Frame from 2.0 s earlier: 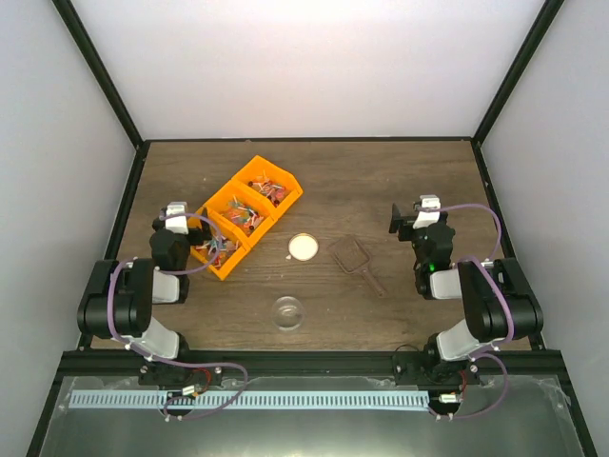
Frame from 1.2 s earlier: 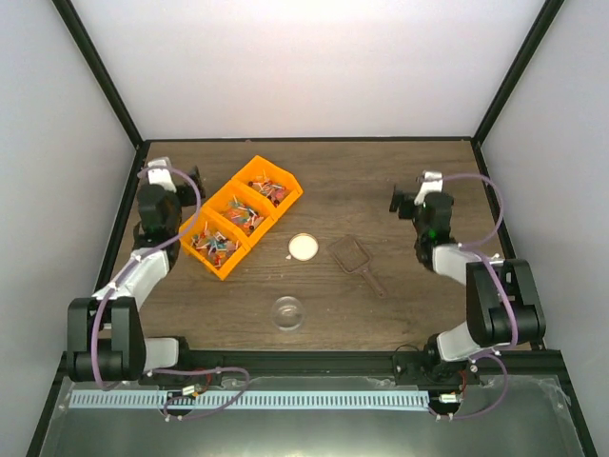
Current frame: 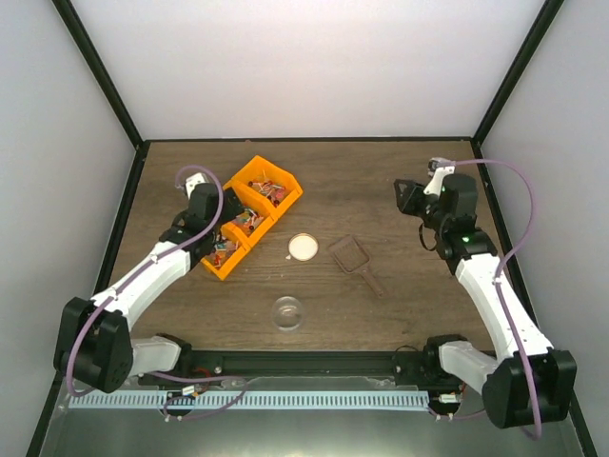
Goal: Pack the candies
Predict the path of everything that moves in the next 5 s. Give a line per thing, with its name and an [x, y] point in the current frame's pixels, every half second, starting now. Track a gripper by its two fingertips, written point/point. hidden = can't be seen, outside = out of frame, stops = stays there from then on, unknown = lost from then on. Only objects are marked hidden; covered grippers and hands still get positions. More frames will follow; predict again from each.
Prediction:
orange three-compartment candy bin: [243, 217] [243, 217] [243, 217] [243, 217] [243, 217] [243, 217] [257, 209] [272, 197] [281, 192] stops
robot's left gripper: [204, 208]/[235, 193] [221, 207]/[240, 199] [230, 208]/[235, 206] [221, 218]/[237, 208] [212, 221]/[235, 205] [217, 224]/[229, 216] [228, 212]/[235, 209] [249, 191]/[256, 190] [251, 194]/[273, 192] [261, 210]/[286, 214] [264, 260]/[287, 267]
robot's right gripper: [395, 182]/[405, 184] [385, 203]/[391, 206] [381, 222]/[382, 222] [374, 222]/[390, 229] [374, 226]/[390, 233] [373, 228]/[390, 235] [374, 229]/[391, 236] [375, 231]/[392, 238] [375, 232]/[393, 240] [374, 240]/[392, 248] [373, 242]/[391, 250]

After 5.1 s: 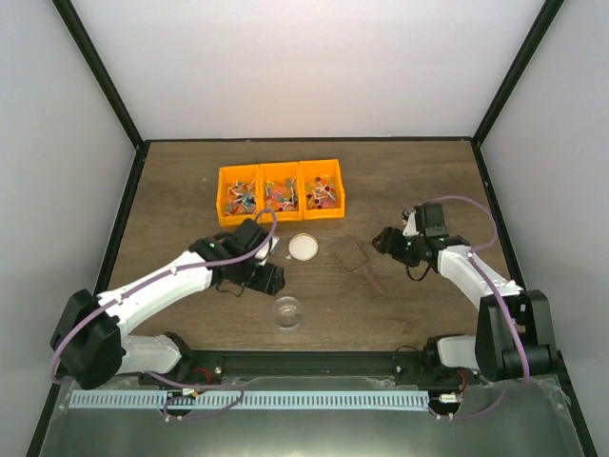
clear round jar: [287, 313] [287, 313] [285, 310] [282, 301] [271, 282] [257, 263] stops
translucent brown slotted scoop: [355, 262] [355, 262] [355, 262] [355, 262] [355, 262] [355, 262] [355, 262] [356, 262] [360, 258] [351, 254] [345, 252]
robot's left gripper: [262, 279]/[284, 286] [268, 298]/[287, 305] [266, 302]/[276, 306] [271, 298]/[274, 299] [259, 282]/[262, 283] [242, 260]/[252, 261] [240, 237]/[263, 238] [242, 234]/[265, 234] [268, 228]/[300, 226] [313, 209]/[339, 209] [326, 217]/[342, 217]
robot's right gripper: [373, 242]/[391, 251] [373, 245]/[390, 255] [373, 246]/[390, 257] [372, 246]/[390, 256] [371, 247]/[389, 257] [371, 249]/[391, 259] [360, 271]/[381, 278] [359, 279]/[369, 281] [363, 279]/[369, 280] [349, 275]/[354, 275] [343, 269]/[349, 270]

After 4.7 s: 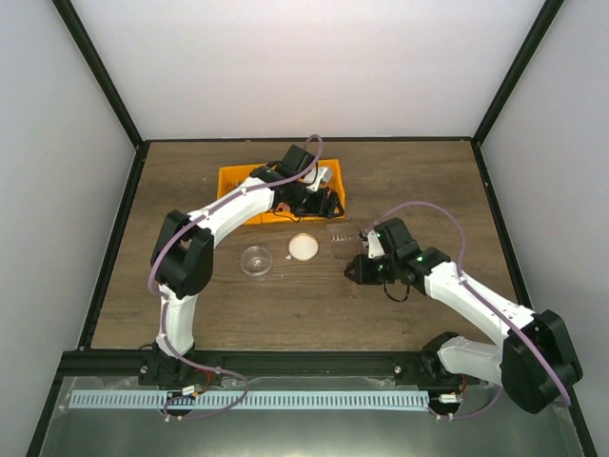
translucent brown slotted scoop: [347, 252] [344, 251] [342, 249] [346, 239] [350, 229] [358, 219] [363, 209] [364, 209] [363, 210] [363, 214] [345, 195]
robot's left gripper: [320, 213]/[342, 213] [328, 219]/[341, 219] [331, 222]/[339, 222] [338, 223]/[339, 223] [341, 211]/[341, 210] [346, 193]/[347, 193] [346, 190]/[347, 189] [346, 192]/[347, 192] [346, 193]/[346, 193] [336, 195]/[344, 187] [261, 167]/[290, 157]
robot's right gripper: [345, 273]/[351, 273] [342, 268]/[347, 268] [341, 267]/[346, 267] [339, 265]/[351, 265] [347, 234]/[373, 241] [380, 223]/[388, 238] [378, 229]/[379, 234] [379, 231]/[380, 236] [378, 233]/[379, 235] [380, 235]/[380, 237] [368, 212]/[369, 214]

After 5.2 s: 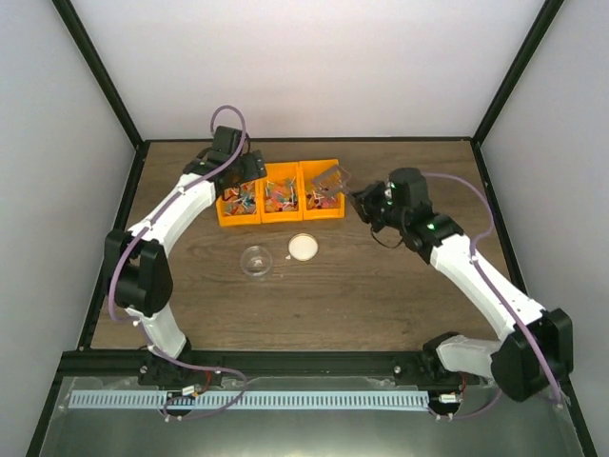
orange three-compartment candy bin: [281, 192] [281, 192] [281, 192] [292, 187] [301, 190] [303, 194] [308, 196] [313, 197] stops
translucent brown slotted scoop: [338, 187] [337, 192] [337, 197] [340, 194] [345, 192] [350, 199] [351, 198] [354, 196] [356, 198] [359, 201] [361, 204]
robot's left gripper: [233, 172]/[260, 164] [217, 186]/[235, 181] [216, 198]/[228, 195] [233, 203]/[236, 203] [244, 208]/[246, 207] [244, 212]/[247, 211] [250, 213]/[253, 213] [254, 214]/[257, 213] stops
robot's right gripper: [351, 194]/[352, 197] [344, 195]/[345, 198] [344, 200]/[345, 203] [345, 199]/[346, 202] [351, 196]/[352, 199] [357, 200]/[358, 204] [356, 200]/[357, 203] [359, 196]/[360, 199] [364, 206]/[365, 209] [360, 195]/[361, 198] [362, 209]/[363, 211]

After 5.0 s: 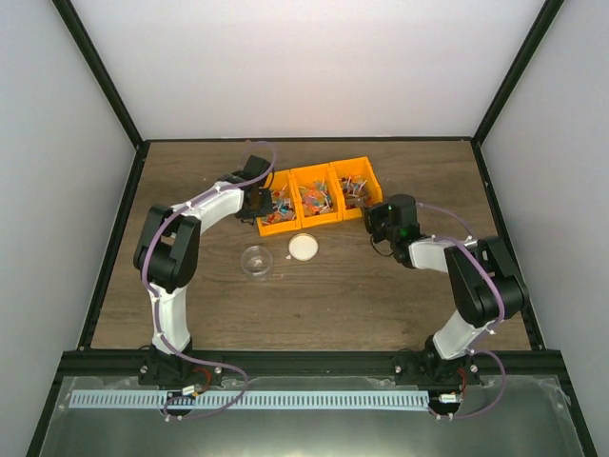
translucent brown slotted scoop: [362, 205] [363, 205] [365, 203] [370, 199] [355, 199] [320, 222] [307, 242] [295, 259] [291, 256] [287, 251] [283, 253]
robot's left gripper: [258, 211]/[261, 211] [258, 211]/[261, 211] [257, 216]/[266, 215] [253, 215]/[269, 213] [241, 210]/[259, 206] [219, 223]/[238, 218] [211, 240]/[231, 233] [210, 245]/[230, 238] stops
robot's right gripper: [362, 209]/[363, 211] [368, 214]/[369, 217] [374, 213]/[374, 216] [381, 212]/[381, 214] [371, 217]/[371, 219] [346, 241]/[346, 243] [336, 261]/[336, 262] [322, 270]/[323, 271] [318, 266]/[319, 267] [313, 261]/[315, 261] [306, 261]/[308, 261]

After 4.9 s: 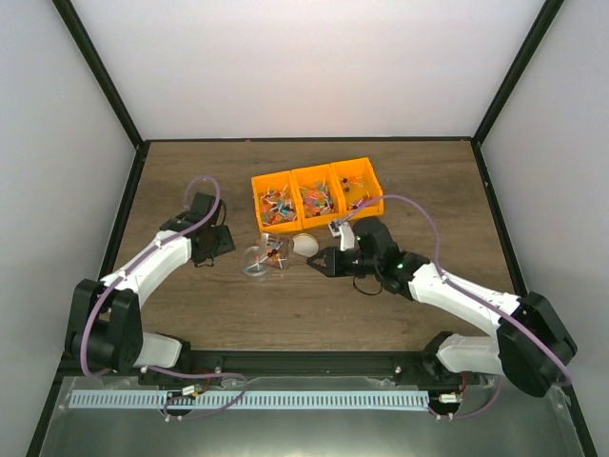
translucent brown slotted scoop: [284, 253] [281, 251] [281, 252] [289, 238] [320, 200] [346, 187] [336, 199] [336, 203] [332, 202] [325, 195] [327, 196]
robot's left gripper: [209, 250]/[229, 243] [210, 250]/[229, 243] [210, 250]/[229, 243] [210, 250]/[230, 243] [232, 214]/[250, 207] [243, 207]/[260, 201] [249, 213]/[261, 210] [259, 211]/[262, 211] stops
robot's right gripper: [308, 261]/[310, 261] [301, 259]/[303, 258] [298, 258]/[300, 257] [296, 258]/[298, 256] [347, 199]/[349, 200] [351, 190]/[352, 192] [345, 202]/[346, 205] [343, 206]/[344, 209] [340, 201]/[341, 204] [331, 192]/[333, 195] [335, 199]/[336, 201]

